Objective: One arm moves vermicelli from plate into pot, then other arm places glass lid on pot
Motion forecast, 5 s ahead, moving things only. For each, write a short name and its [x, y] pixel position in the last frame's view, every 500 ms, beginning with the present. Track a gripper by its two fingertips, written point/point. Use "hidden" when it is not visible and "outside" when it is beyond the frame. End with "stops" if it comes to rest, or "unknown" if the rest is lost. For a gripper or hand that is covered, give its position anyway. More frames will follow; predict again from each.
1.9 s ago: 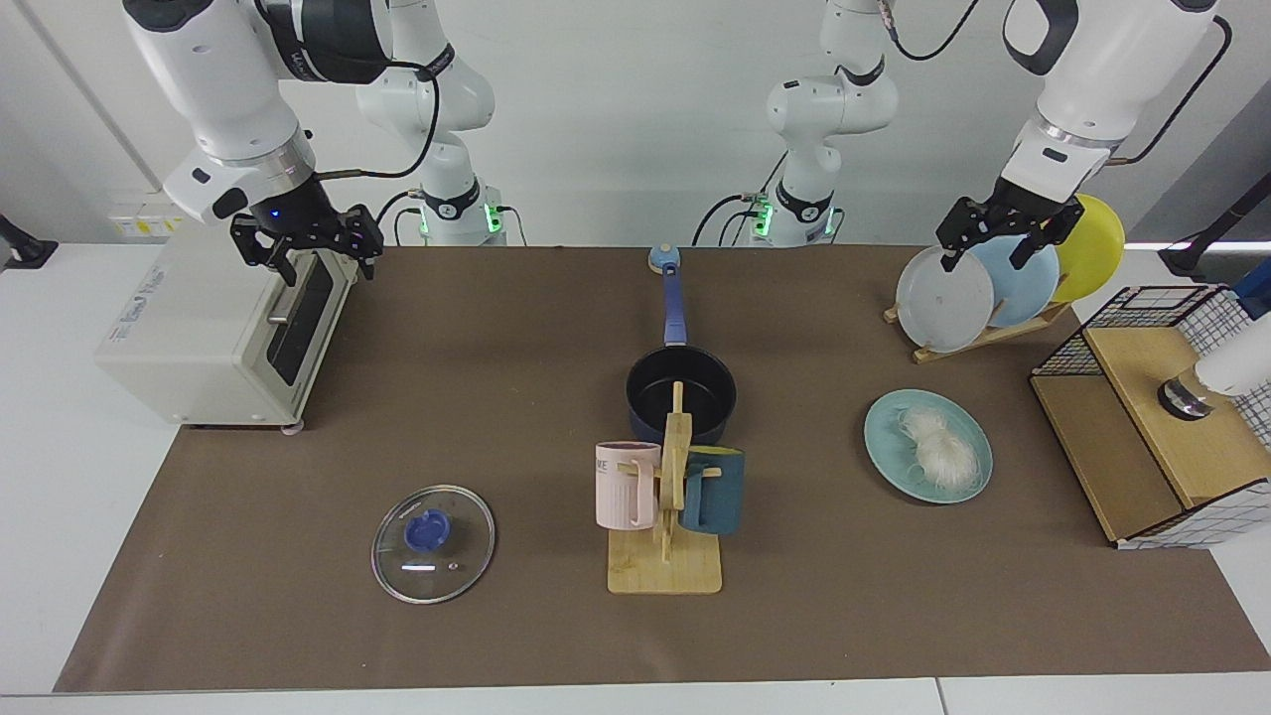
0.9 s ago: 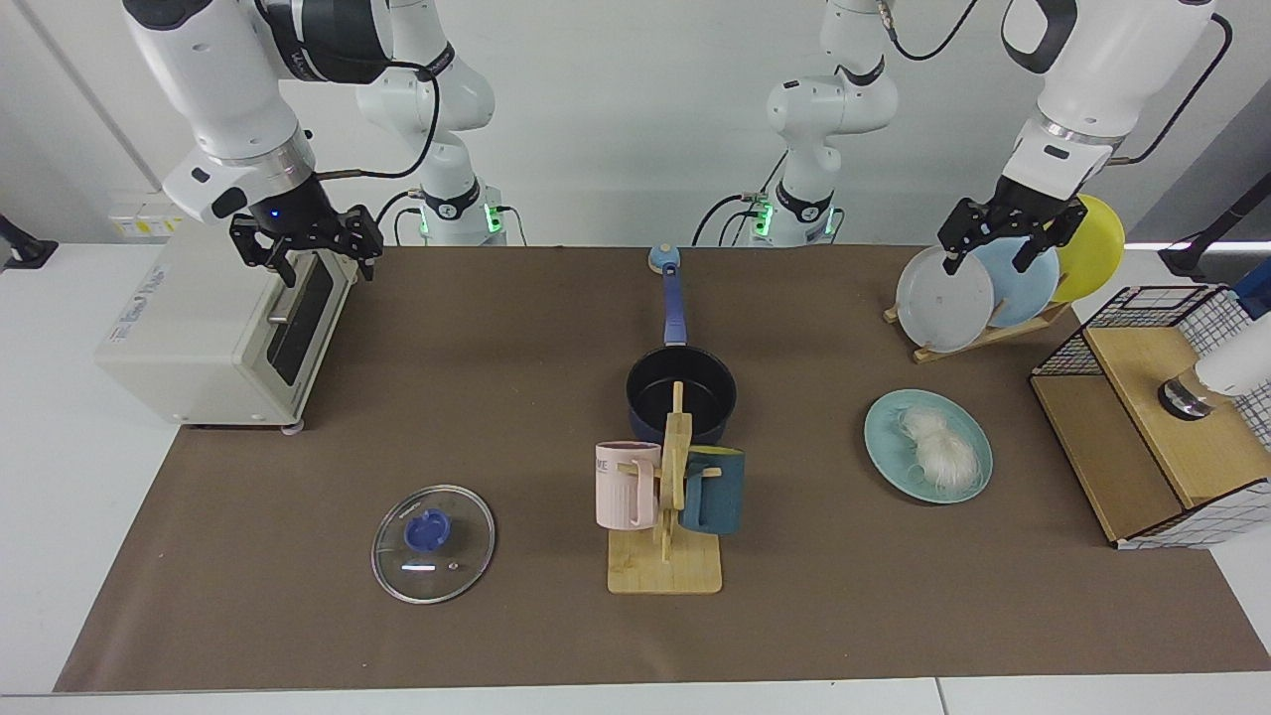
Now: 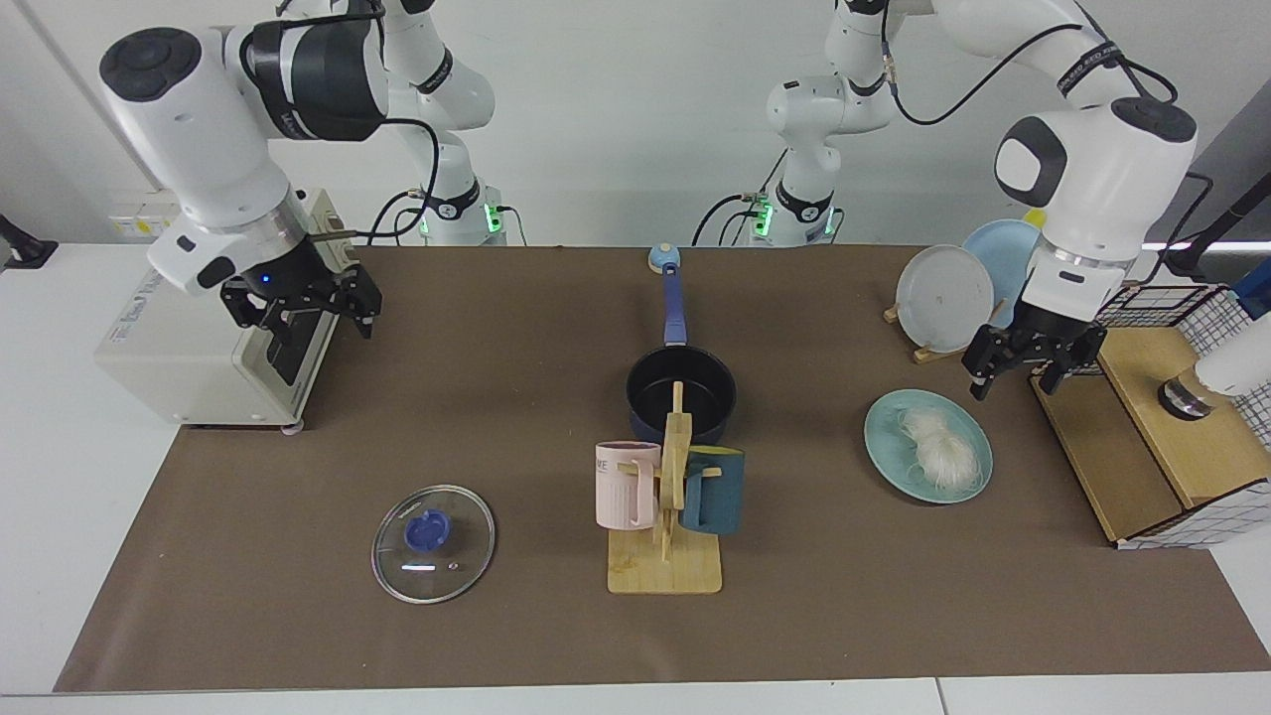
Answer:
white vermicelli bundle: [937, 447] [937, 447] [937, 447] [937, 447] [937, 445] [914, 411] [813, 372] [717, 378] [687, 387] [681, 402] [679, 412]
glass lid with blue knob: [433, 542] [433, 542] [433, 542] [433, 542] [433, 542] [433, 542] [433, 542] [433, 542] [425, 541] [404, 494] [386, 422]
robot's left gripper: [981, 397]/[1045, 392] [992, 443]/[1043, 428] [939, 464]/[988, 450] [933, 465]/[982, 453] [935, 470]/[959, 464] [936, 448]/[957, 443] [814, 390]/[836, 383] [707, 392]/[729, 388] [680, 402]/[701, 398] [676, 406]/[705, 400] [736, 391]/[791, 383]
robot's right gripper: [293, 345]/[367, 338] [344, 445]/[415, 439] [377, 513]/[442, 508] [392, 537]/[455, 531] [400, 541]/[462, 536] [397, 543]/[460, 537] [396, 544]/[458, 538] [407, 544]/[451, 541] [400, 544]/[444, 540] [376, 502]/[423, 499] [345, 419]/[396, 415]

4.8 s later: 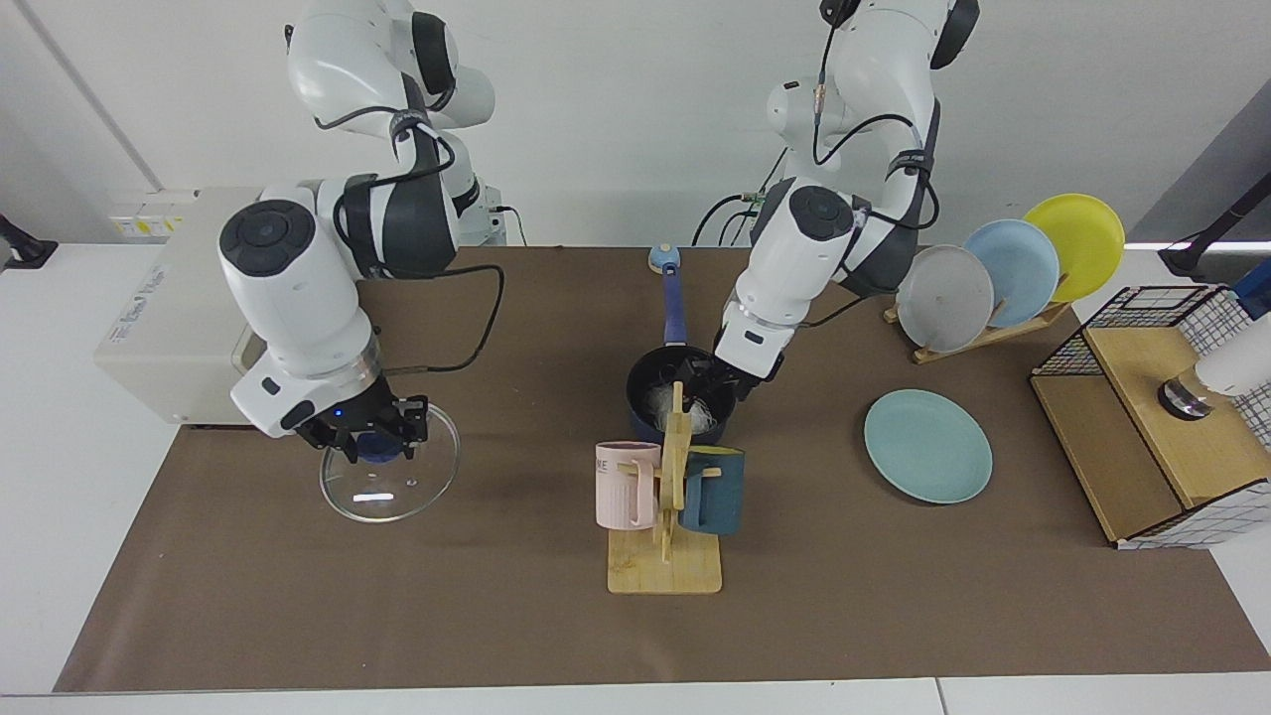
glass lid with blue knob: [389, 459] [382, 372] [440, 324] [544, 318] [611, 333] [653, 358] [673, 370] [682, 377] [686, 381] stops
robot's left gripper: [687, 407]/[736, 397] [845, 357]/[906, 352] [970, 284]/[1036, 278] [966, 279]/[1033, 273] stops
robot's right gripper: [359, 457]/[409, 453] [337, 356]/[389, 353] [414, 316]/[464, 313] [520, 305]/[566, 304] [597, 319]/[639, 321] [635, 348]/[675, 350] [652, 360]/[692, 362] [667, 366]/[706, 367] [670, 369]/[709, 369] stops

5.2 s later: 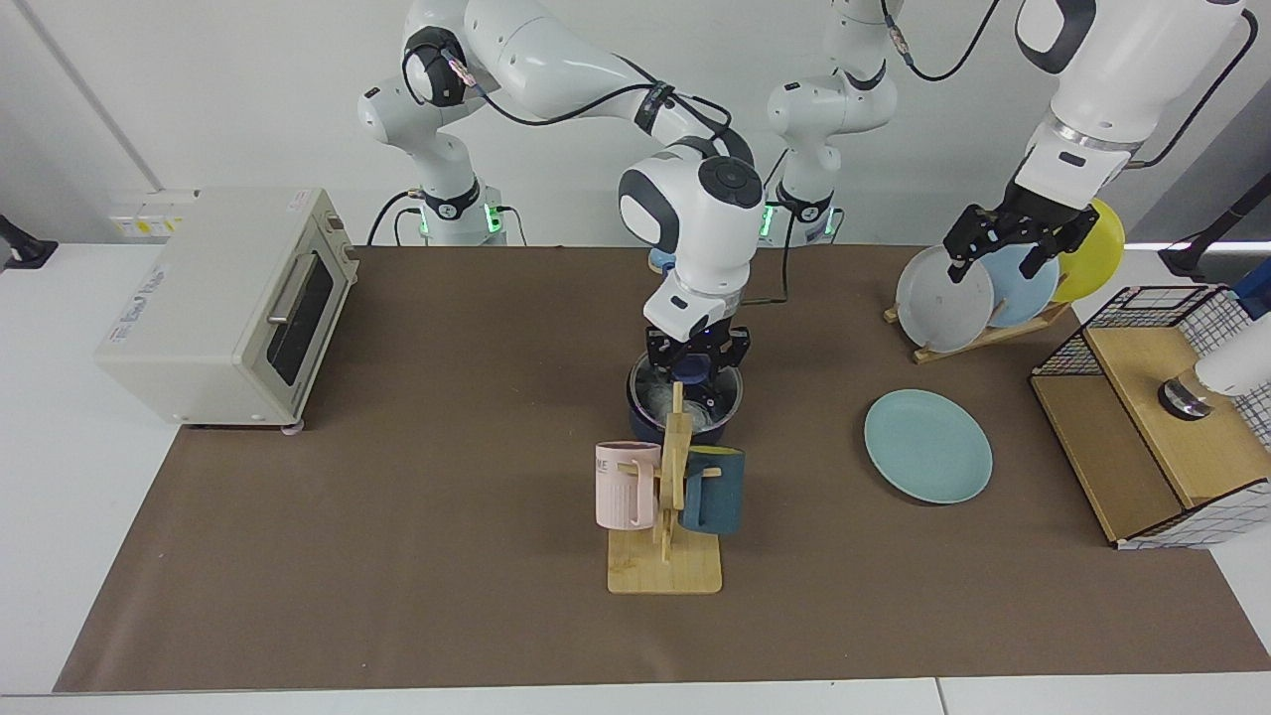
robot's right gripper: [669, 379]/[708, 379] [672, 383]/[710, 383] [670, 385]/[709, 384] [669, 385]/[708, 385] [666, 383]/[704, 383] [665, 383]/[704, 383] [652, 362]/[711, 362] [567, 328]/[634, 331] [434, 323]/[507, 327] [328, 321]/[404, 324] [264, 305]/[340, 307]

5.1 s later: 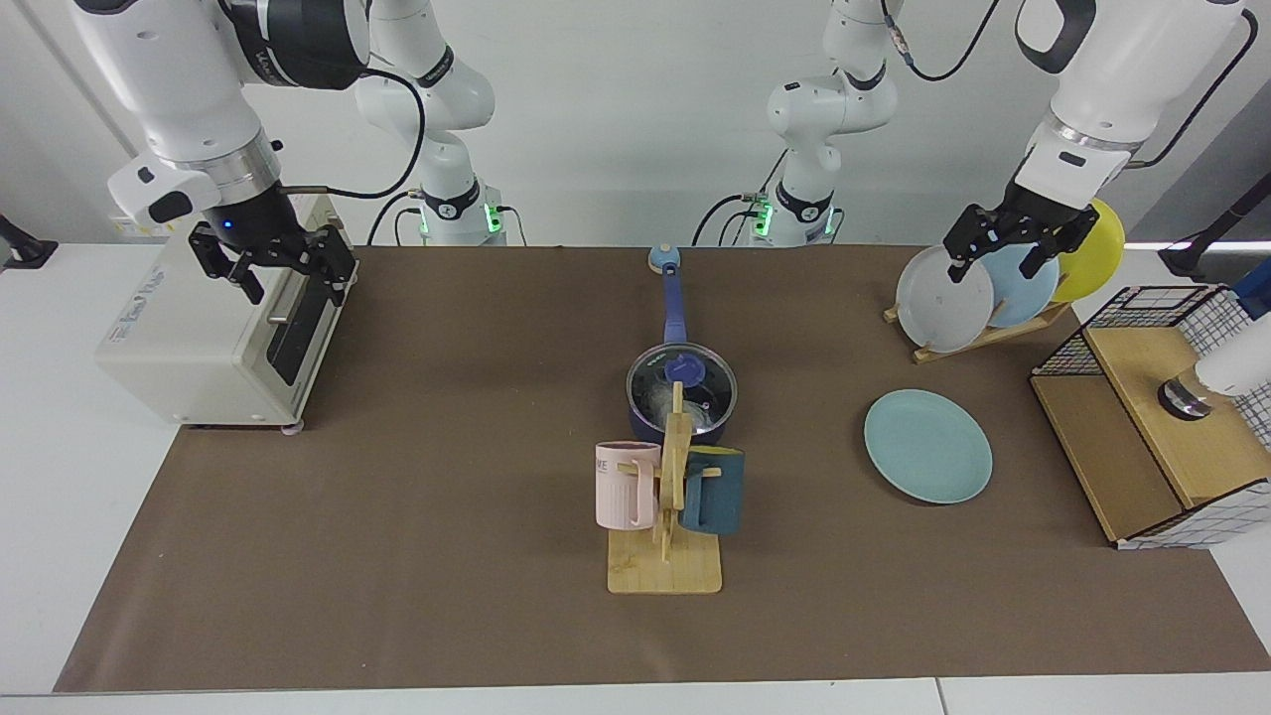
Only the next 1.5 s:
robot's right gripper: [264, 300]/[339, 302] [274, 252]/[350, 251] [289, 228]/[362, 227] [301, 234]/[374, 232]

